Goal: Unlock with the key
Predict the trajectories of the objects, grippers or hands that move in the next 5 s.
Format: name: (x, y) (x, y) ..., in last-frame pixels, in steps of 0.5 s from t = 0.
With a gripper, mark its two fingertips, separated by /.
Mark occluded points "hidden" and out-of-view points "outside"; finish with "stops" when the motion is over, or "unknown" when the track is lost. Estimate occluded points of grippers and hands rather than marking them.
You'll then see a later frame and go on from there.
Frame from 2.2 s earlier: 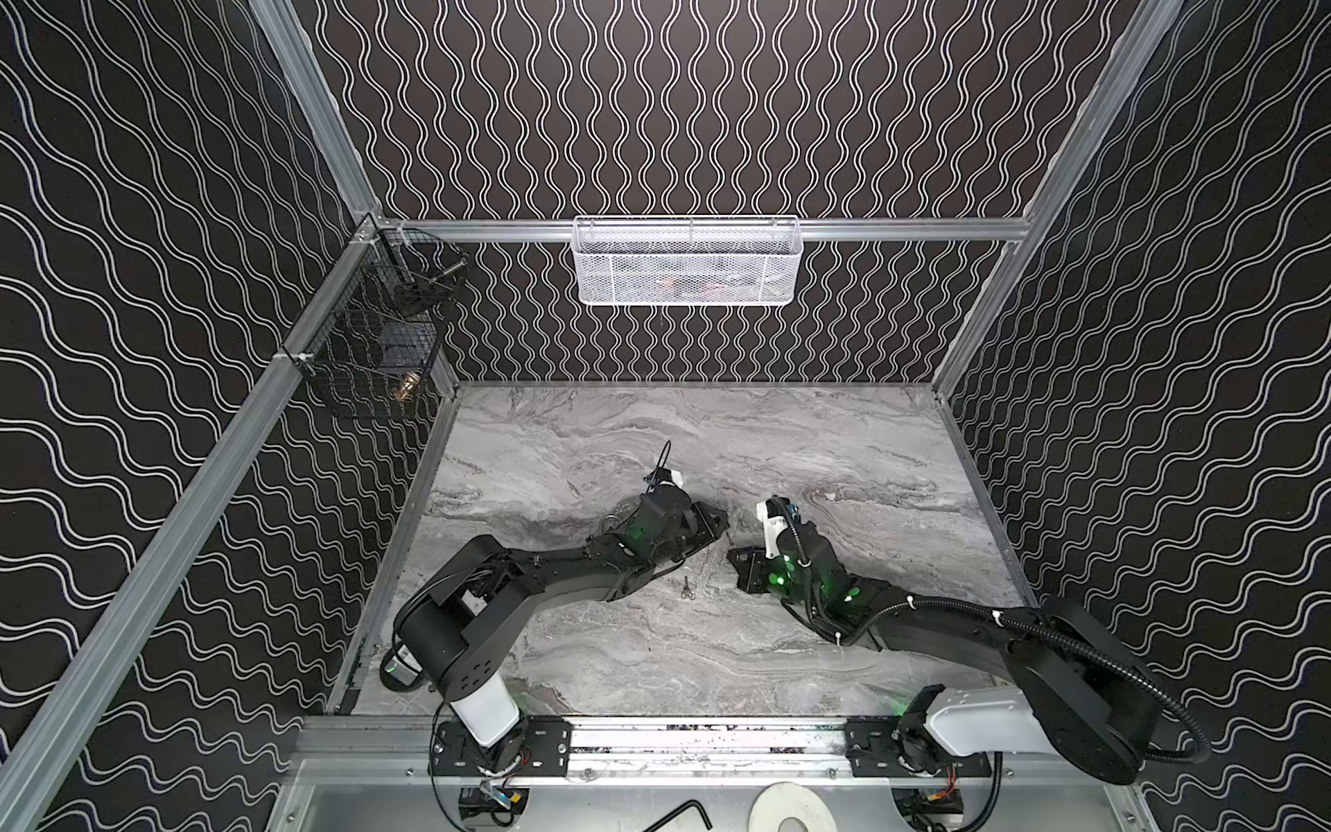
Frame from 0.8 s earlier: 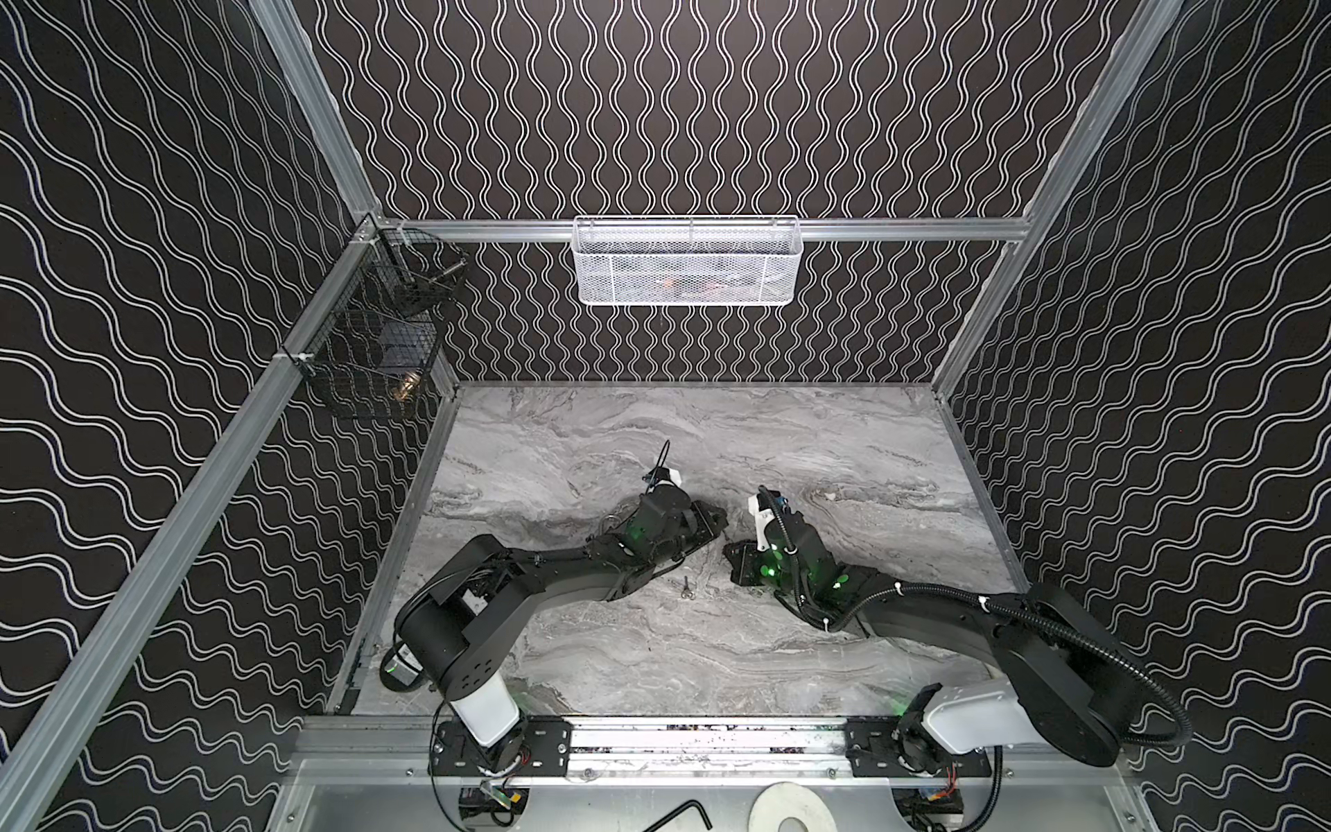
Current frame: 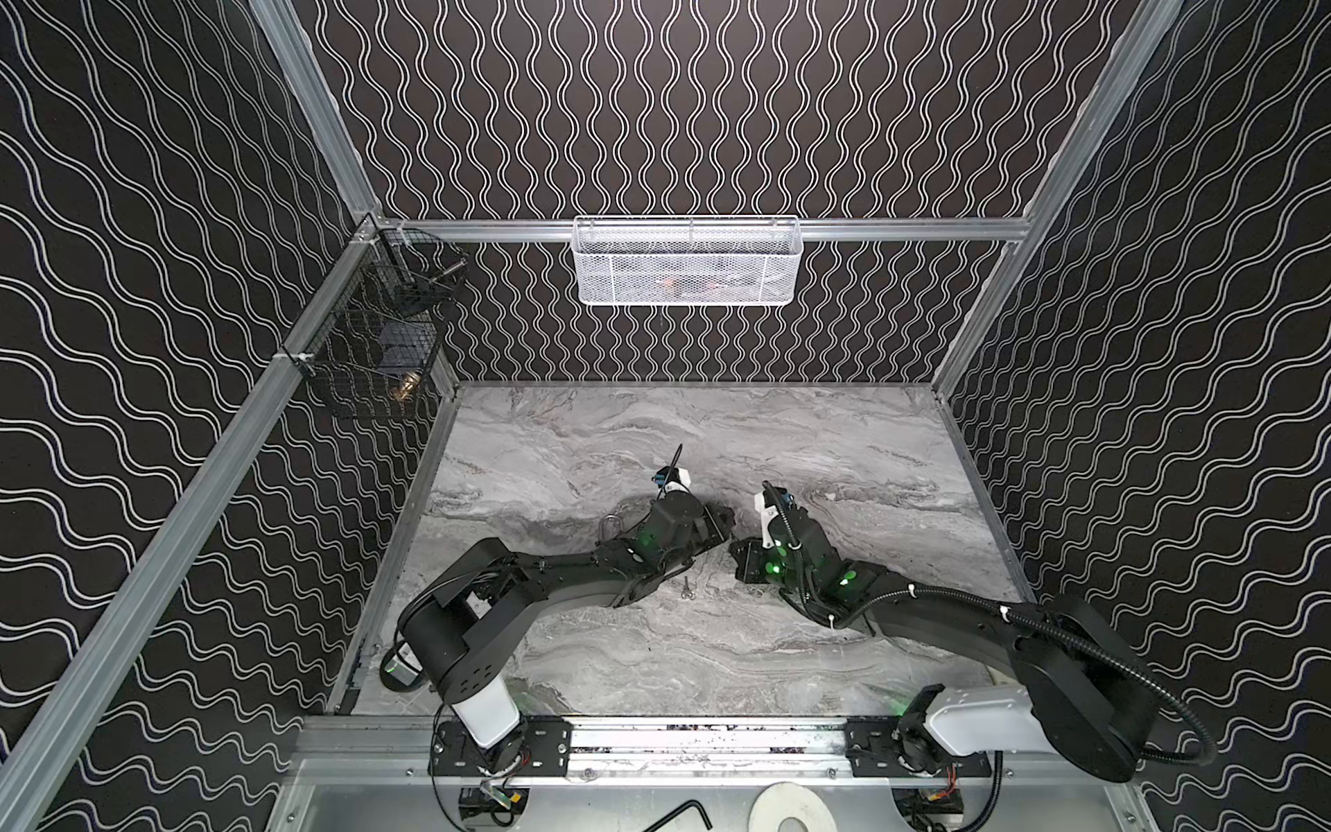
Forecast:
robot's left gripper: (722, 520)/(733, 514) (718, 521)/(728, 514) (714, 525)/(724, 517) (717, 535)/(726, 527) (719, 537)/(727, 529) (719, 539)/(728, 531) (715, 543)/(723, 534) (709, 542)/(717, 534) (704, 537)/(711, 529) (705, 538)/(713, 530) (717, 550)/(725, 542)

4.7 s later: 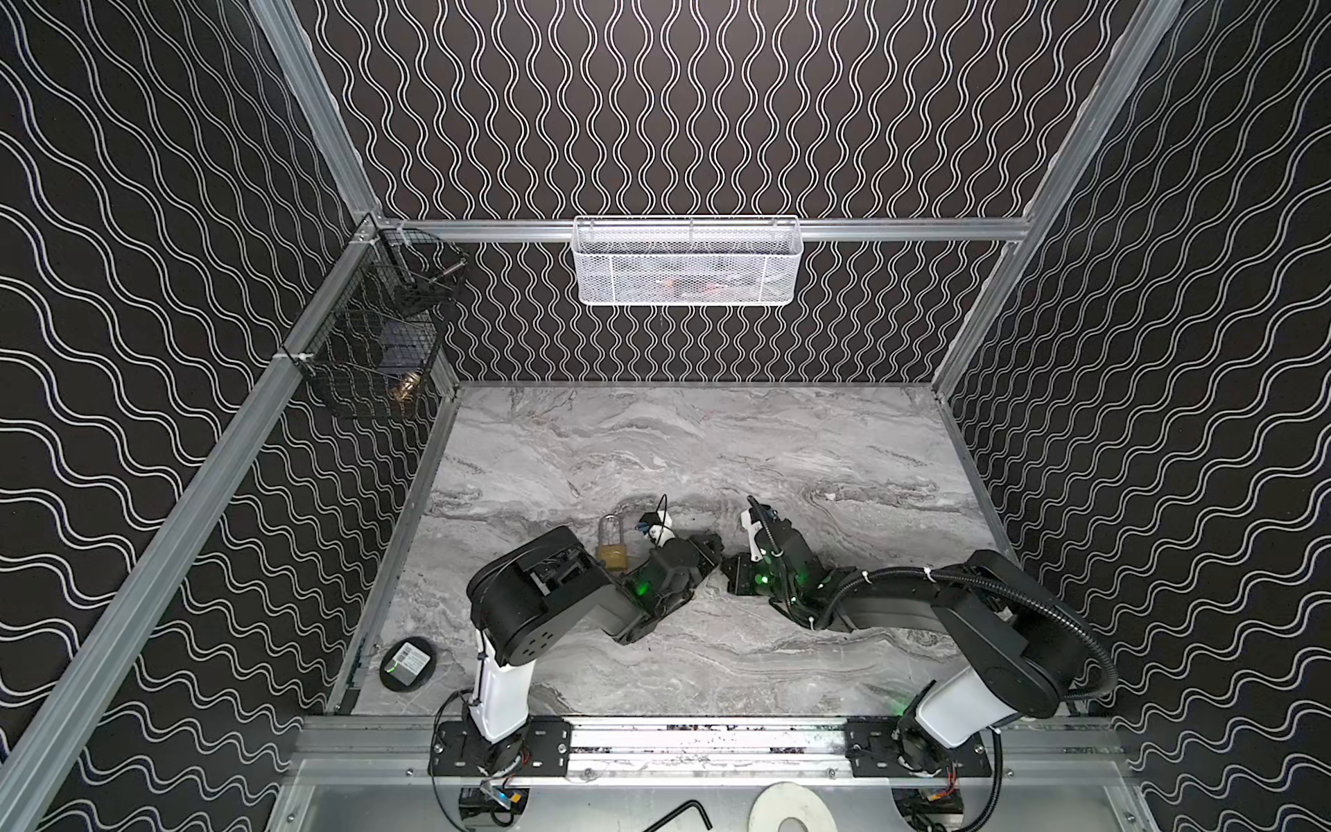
robot's left gripper: (713, 548)/(720, 540) (719, 551)/(727, 543) (730, 560)/(740, 550) (725, 564)/(752, 540) (708, 516)/(736, 508) (717, 502)/(726, 502) (728, 500)/(729, 500) (733, 506)/(734, 507) (736, 500)/(737, 501) (744, 502)/(745, 503) (750, 515)/(750, 516)
robot's right gripper: (722, 563)/(723, 563) (730, 566)/(731, 566) (734, 561)/(735, 561) (738, 548)/(739, 548) (735, 537)/(736, 537) (730, 531)/(731, 531) (731, 527)/(732, 527) (740, 528)/(740, 528) (737, 524)/(738, 524) (743, 521)/(743, 520) (751, 527)/(752, 527)

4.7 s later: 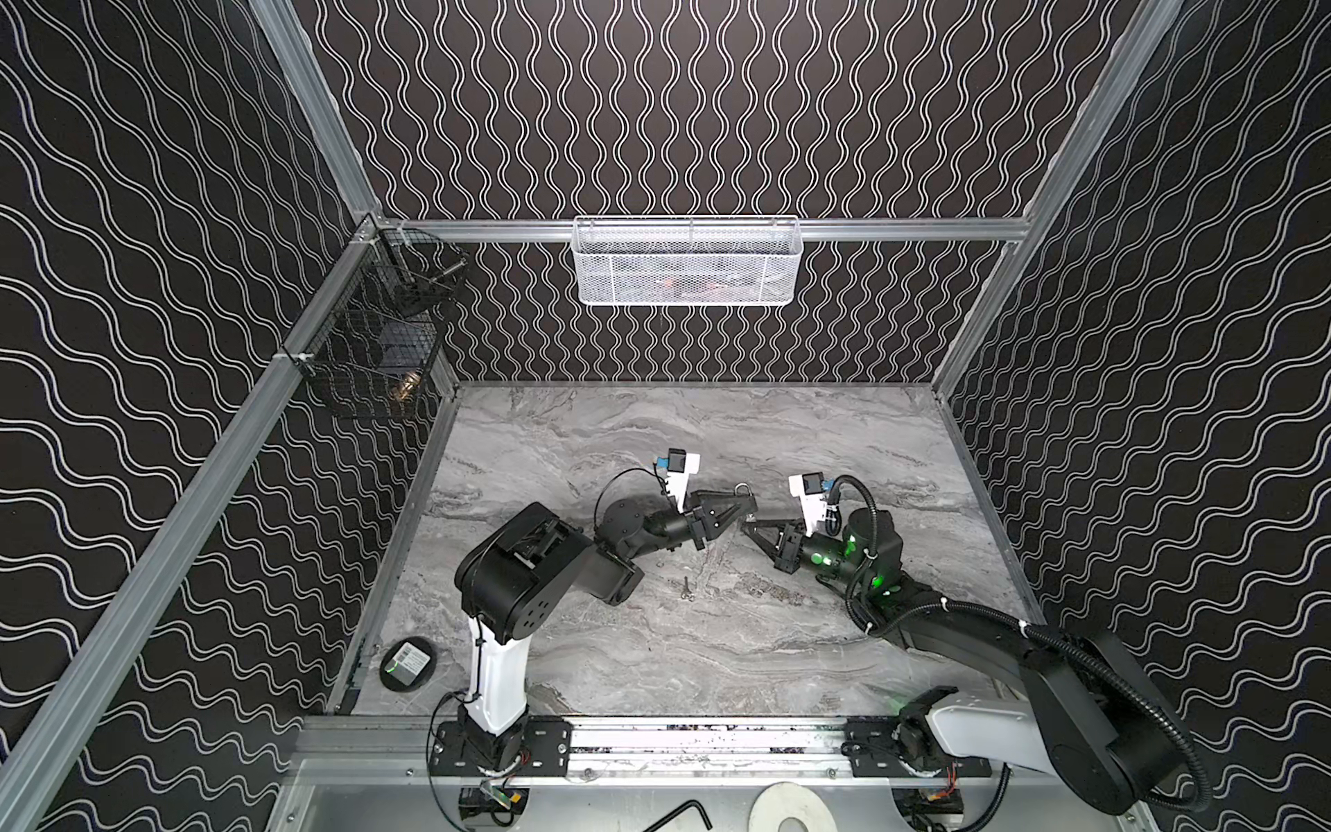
small black padlock: (745, 501) (747, 504) (742, 503) (730, 498) stops
robot's left gripper: (750, 504)/(750, 505) (752, 516)/(753, 517) (752, 508)/(753, 509) (733, 501)/(734, 500) (716, 507)/(719, 506) (715, 507)/(717, 506) (715, 506)/(718, 505) (715, 506)/(717, 505) (715, 505)/(718, 504) stops
robot's right gripper: (743, 522)/(743, 522) (755, 527)/(755, 527) (752, 519)/(755, 518) (770, 505)/(806, 495) (736, 528)/(763, 512) (715, 526)/(735, 513) (714, 525)/(726, 518) (715, 525)/(720, 522) stops

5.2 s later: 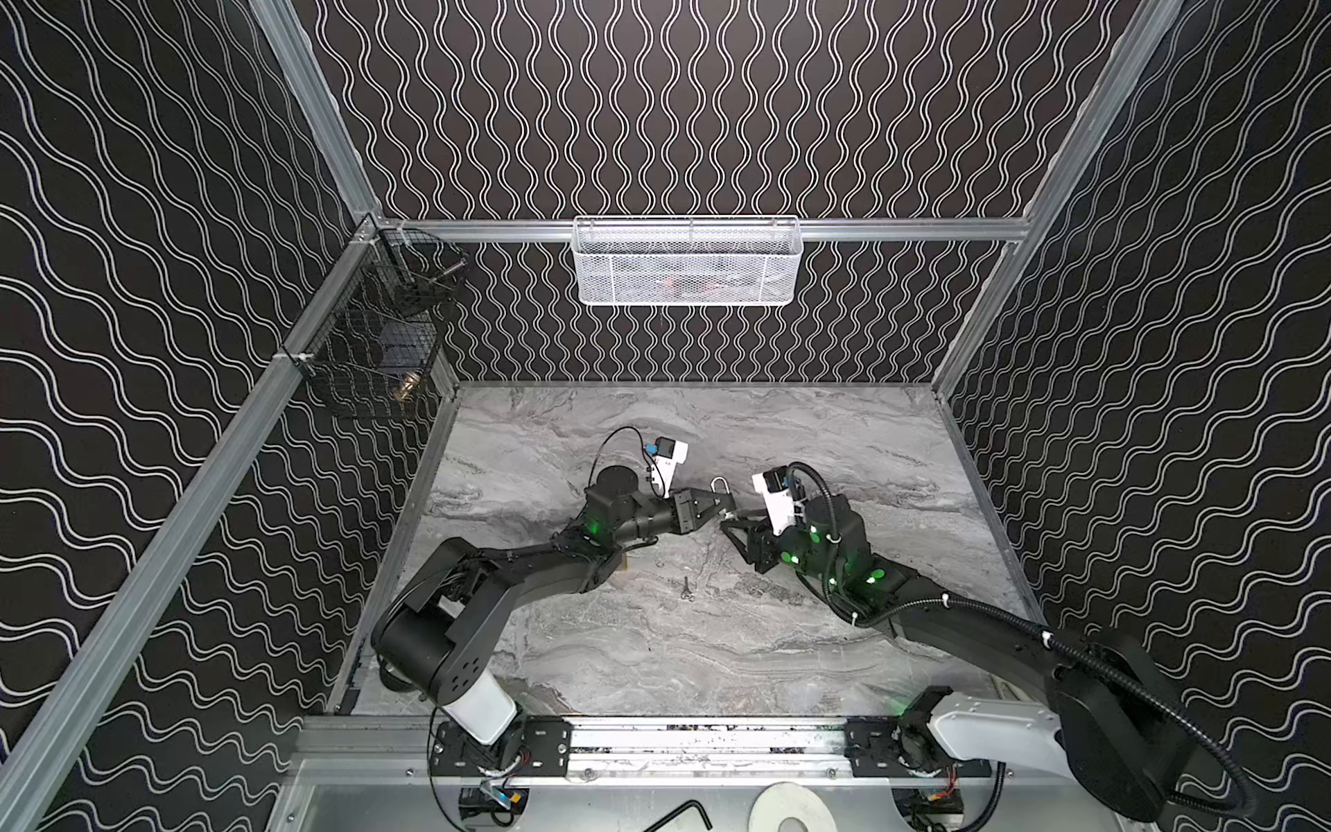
small black padlock: (724, 499) (724, 514) (725, 520) (726, 520) (731, 513) (735, 510) (735, 511) (734, 514) (745, 528) (722, 508) (711, 481)
robot's left gripper: (725, 499)/(727, 499) (724, 517)/(725, 518) (727, 524)/(728, 526) (727, 524)/(729, 526) (735, 523)/(738, 526) (736, 532)/(741, 538) (734, 520)/(742, 528) (741, 529)/(745, 533) (710, 520)/(721, 526) (672, 512)/(689, 521) (650, 518)/(672, 529)
robot's right gripper: (723, 524)/(738, 515) (739, 508)/(756, 499) (718, 509)/(723, 504) (719, 505)/(720, 504) (728, 501)/(729, 500) (732, 492)/(733, 491) (732, 492)/(732, 492) (730, 498)/(730, 498) (740, 512)/(741, 512) (713, 490)/(713, 490) (696, 466)/(697, 467)

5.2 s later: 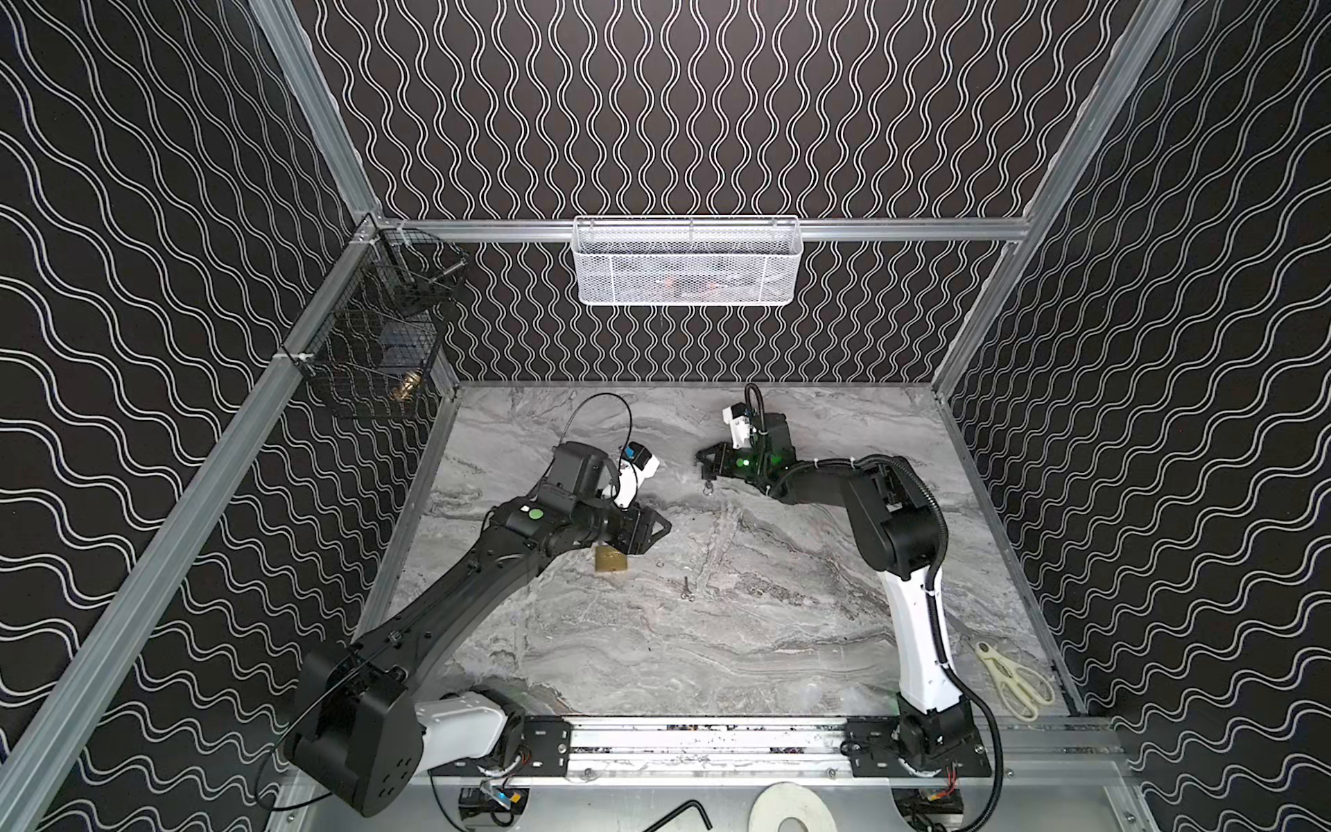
small silver key: (686, 587) (686, 587) (686, 587) (686, 587) (686, 587) (689, 580) (695, 564) (702, 548) hidden hidden hidden
robot's left gripper: (648, 516)/(670, 527) (646, 514)/(668, 525) (622, 512)/(663, 534) (622, 560)/(651, 562) (620, 579)/(645, 574) (625, 582)/(647, 575) (642, 580)/(661, 572) (660, 561)/(677, 572) (698, 555)/(710, 578) (715, 541)/(725, 559) (720, 550)/(720, 550)
robot's right gripper: (698, 455)/(699, 455) (697, 451)/(706, 452) (719, 464)/(737, 463) (698, 597)/(713, 589) (686, 597)/(696, 592) (689, 599)/(695, 596) (700, 594)/(700, 594) (708, 548)/(708, 547) (712, 545)/(713, 544) stops

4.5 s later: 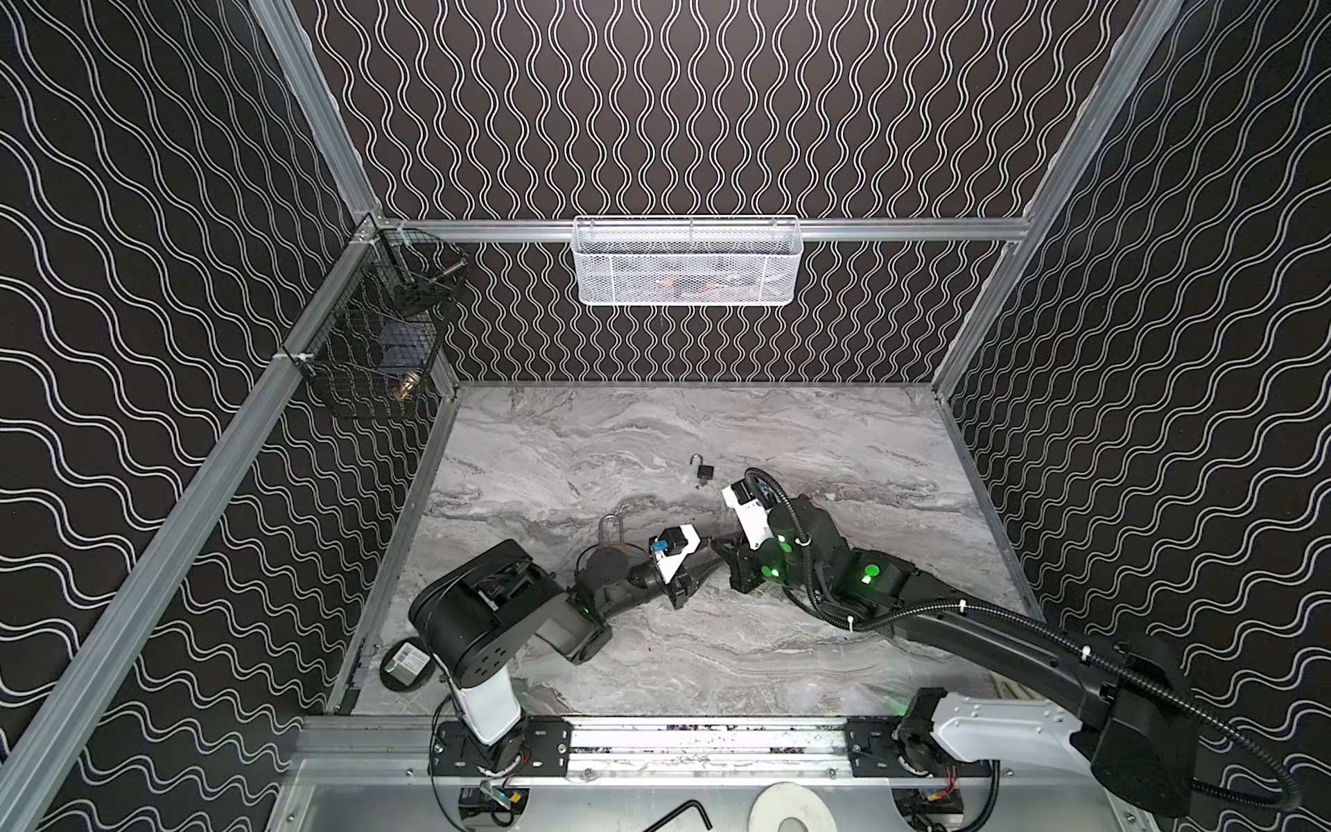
robot's left gripper: (715, 541)/(725, 559) (720, 550)/(720, 550) (719, 548)/(720, 548) (723, 534)/(723, 534) (717, 521)/(717, 522) (698, 518)/(698, 518) (700, 514)/(700, 514) (704, 514)/(704, 514) (706, 511)/(706, 511) (705, 506)/(705, 506) (707, 498)/(689, 513)
robot's right gripper: (714, 542)/(714, 542) (716, 540)/(716, 540) (720, 538)/(721, 538) (734, 541)/(756, 529) (768, 526)/(799, 516) (745, 528)/(765, 515) (725, 532)/(733, 517) (714, 533)/(718, 522) (712, 534)/(713, 528) (710, 536)/(711, 533) (719, 527)/(719, 526)

